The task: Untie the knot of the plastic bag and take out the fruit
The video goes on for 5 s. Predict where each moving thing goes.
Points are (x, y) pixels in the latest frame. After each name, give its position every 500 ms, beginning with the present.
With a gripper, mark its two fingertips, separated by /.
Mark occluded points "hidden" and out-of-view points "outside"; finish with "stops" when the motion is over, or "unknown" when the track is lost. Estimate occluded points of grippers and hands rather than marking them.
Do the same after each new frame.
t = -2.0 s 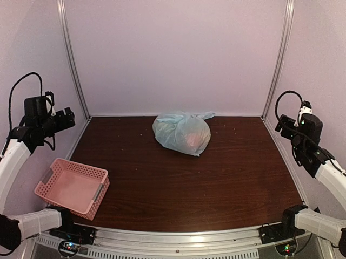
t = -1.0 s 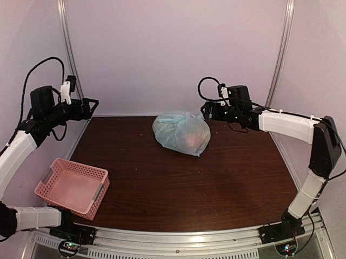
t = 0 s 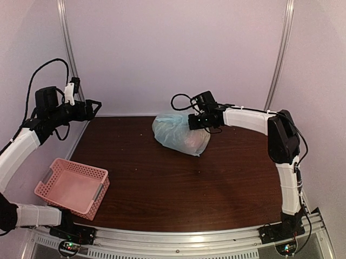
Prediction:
light blue plastic bag: (182, 133) (180, 134) (179, 148) (180, 164) (180, 179) (180, 179) (180, 179) (179, 179) (177, 181) (175, 182) (174, 182)
robot's left gripper: (86, 104)/(101, 104) (86, 104)/(102, 105) (88, 104)/(103, 105) (97, 106)/(111, 108) (109, 111)/(122, 114) (129, 135)/(142, 136) (145, 151)/(158, 151) (155, 161)/(166, 163) (148, 172)/(157, 176) (147, 149)/(161, 154) (157, 156)/(167, 168)
robot's right gripper: (192, 124)/(192, 124) (189, 126)/(189, 126) (185, 148)/(185, 148) (187, 173)/(187, 173) (193, 175)/(201, 171) (205, 158)/(222, 154) (195, 165)/(208, 162) (188, 166)/(199, 164) (176, 156)/(187, 154) (185, 146)/(199, 141) (185, 161)/(198, 155)

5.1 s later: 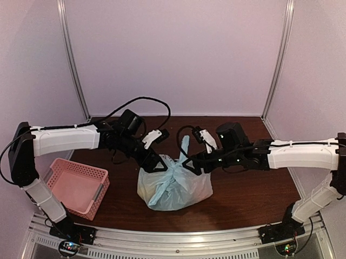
robot's left gripper: (158, 158)/(166, 169) (151, 158)/(161, 168) (155, 167)/(157, 169) (154, 162)/(154, 162) (150, 159)/(150, 159) (146, 155)/(146, 155) stops
robot's right gripper: (183, 165)/(196, 159) (175, 171)/(188, 162) (178, 171)/(183, 167) (181, 167)/(181, 167) (186, 163)/(186, 163) (190, 162)/(190, 162) (179, 155)/(187, 150) (173, 163)/(180, 159) (176, 160)/(183, 156) (177, 160)/(183, 156) (178, 162)/(181, 161)

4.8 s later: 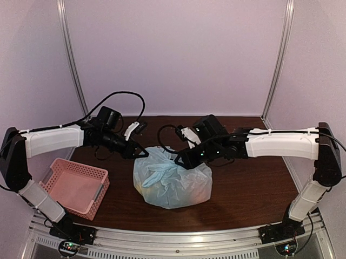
robot's left gripper: (148, 155)/(148, 155) (145, 151)/(147, 153) (143, 133)/(152, 141) (157, 158)/(162, 163) (159, 162)/(164, 167) (162, 163)/(167, 168) (163, 165)/(166, 168) (164, 166)/(164, 166) (163, 164)/(163, 164) (158, 158)/(158, 158) (156, 162)/(157, 162)
robot's right gripper: (176, 162)/(183, 158) (179, 161)/(179, 161) (181, 162)/(181, 162) (180, 161)/(180, 161) (179, 161)/(179, 161) (179, 161)/(179, 161) (179, 160)/(179, 160) (179, 160)/(179, 160) (183, 159)/(183, 159) (186, 157)/(186, 157) (185, 158)/(192, 156)

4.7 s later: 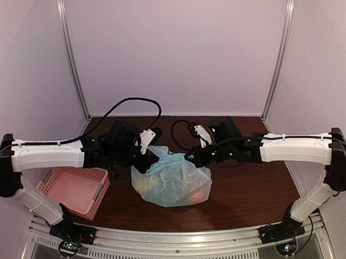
robot's left gripper: (157, 159)/(158, 159) (157, 162)/(157, 162) (157, 162)/(157, 162) (158, 162)/(158, 162) (158, 162)/(158, 162) (156, 160)/(156, 160) (151, 157)/(151, 157) (149, 158)/(149, 159) stops
robot's right gripper: (186, 157)/(187, 157) (181, 152)/(190, 148) (173, 157)/(181, 153) (174, 158)/(178, 156) (176, 156)/(176, 156) (180, 155)/(180, 155) (185, 155)/(185, 155) (184, 157)/(189, 154) (175, 148)/(183, 145) (173, 157)/(180, 153) (170, 161)/(176, 157)

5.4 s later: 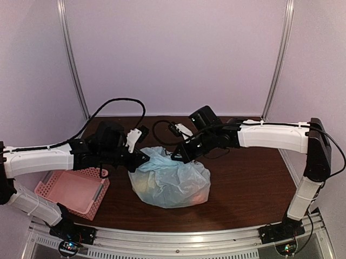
light blue plastic bag: (169, 178) (169, 176) (169, 176) (169, 175) (169, 175) (169, 175) (169, 175) (170, 173) (171, 166) (175, 162) (176, 163)
robot's left gripper: (148, 158)/(148, 158) (141, 152)/(141, 152) (137, 150)/(142, 153) (150, 132)/(157, 139) (162, 142)/(168, 151) (161, 148)/(166, 155) (158, 145)/(162, 149) (156, 142)/(156, 142) (146, 132)/(146, 132) (147, 125)/(147, 125) (149, 131)/(149, 131)
robot's right gripper: (173, 158)/(173, 158) (181, 149)/(181, 149) (183, 148)/(183, 148) (182, 148)/(182, 148) (182, 147)/(182, 147) (183, 147)/(183, 147) (183, 146)/(183, 146) (187, 146)/(187, 146) (199, 137)/(199, 137) (210, 129)/(210, 129) (214, 128)/(219, 128)

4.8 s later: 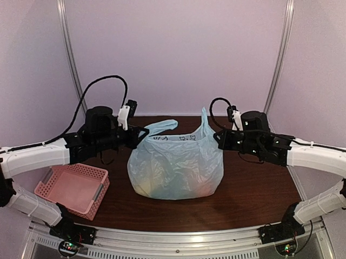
light blue plastic bag: (176, 163) (176, 162) (176, 162) (171, 156) (166, 149) (164, 147) stops
robot's left gripper: (148, 131)/(148, 131) (149, 131)/(150, 131) (150, 130)/(150, 130) (150, 130)/(150, 130) (139, 115)/(140, 115) (127, 125)/(133, 127) (132, 88)/(147, 91) (160, 94)/(175, 100) (163, 113)/(178, 122) (165, 122)/(175, 129) (155, 120)/(161, 123)
robot's right gripper: (215, 135)/(215, 135) (209, 112)/(217, 113) (198, 120)/(205, 120) (200, 117)/(200, 117) (211, 82)/(211, 82) (202, 103)/(202, 103) (201, 102)/(201, 102) (199, 101)/(199, 101) (199, 102)/(199, 102) (199, 101)/(199, 101) (204, 100)/(204, 100)

